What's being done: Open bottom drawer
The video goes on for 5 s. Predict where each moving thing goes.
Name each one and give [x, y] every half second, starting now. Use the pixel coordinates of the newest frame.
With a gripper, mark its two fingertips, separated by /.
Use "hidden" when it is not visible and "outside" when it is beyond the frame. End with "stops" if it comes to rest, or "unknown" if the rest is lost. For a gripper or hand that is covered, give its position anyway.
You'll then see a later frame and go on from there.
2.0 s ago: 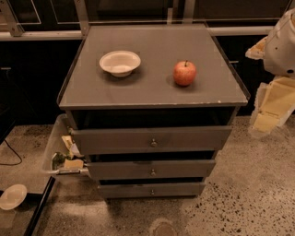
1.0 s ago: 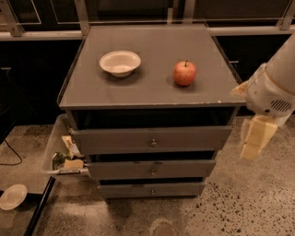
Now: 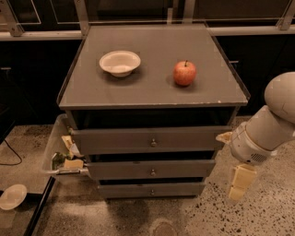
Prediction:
robot gripper with yellow fingers: [216, 137]/[234, 201] [211, 147]/[226, 208] [205, 154]/[219, 214] [202, 158]/[215, 214] [201, 160]/[212, 216] [197, 169]/[208, 221] [193, 177]/[204, 225] [191, 179]/[201, 225] [190, 180]/[198, 224] [188, 181]/[194, 223] [186, 180]/[191, 218]

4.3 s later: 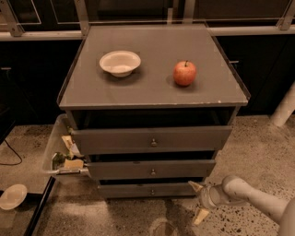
robot gripper with yellow fingers: [189, 182]/[195, 224] [187, 180]/[192, 220] [185, 179]/[188, 216] [184, 178]/[185, 213] [183, 178]/[184, 212] [182, 178]/[183, 211] [182, 179]/[182, 210] [182, 179]/[180, 207] [178, 179]/[177, 199] [178, 183]/[177, 197] [177, 184]/[177, 196]

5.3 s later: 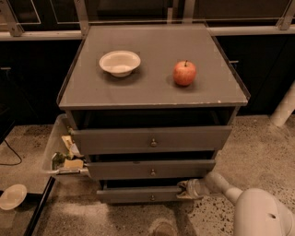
gray wooden drawer with brass knob: [151, 191] [151, 192] [151, 192] [151, 194] [151, 195] [151, 195] [151, 196] stops
robot gripper with yellow fingers: [177, 184]/[177, 196] [177, 184]/[177, 200] [177, 185]/[177, 197] [179, 188]/[179, 200] [180, 190]/[180, 202] [180, 191]/[180, 203] [181, 192]/[180, 205] [181, 194]/[181, 206] [181, 195]/[181, 207] stops

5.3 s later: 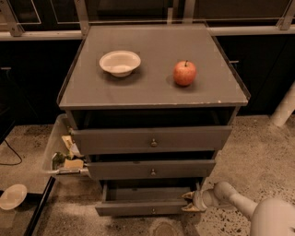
gray wooden drawer with brass knob: [151, 198] [151, 198] [151, 200] [151, 202] [151, 203] [151, 204] [151, 204] [151, 206] stops
robot gripper with yellow fingers: [182, 196]/[182, 209] [184, 192]/[187, 223] [186, 196]/[188, 222] [186, 203]/[186, 218] [187, 206]/[187, 220] [188, 205]/[189, 225] [190, 196]/[196, 234] [190, 202]/[197, 234] [190, 208]/[198, 234] [191, 208]/[200, 234] [192, 202]/[201, 234]

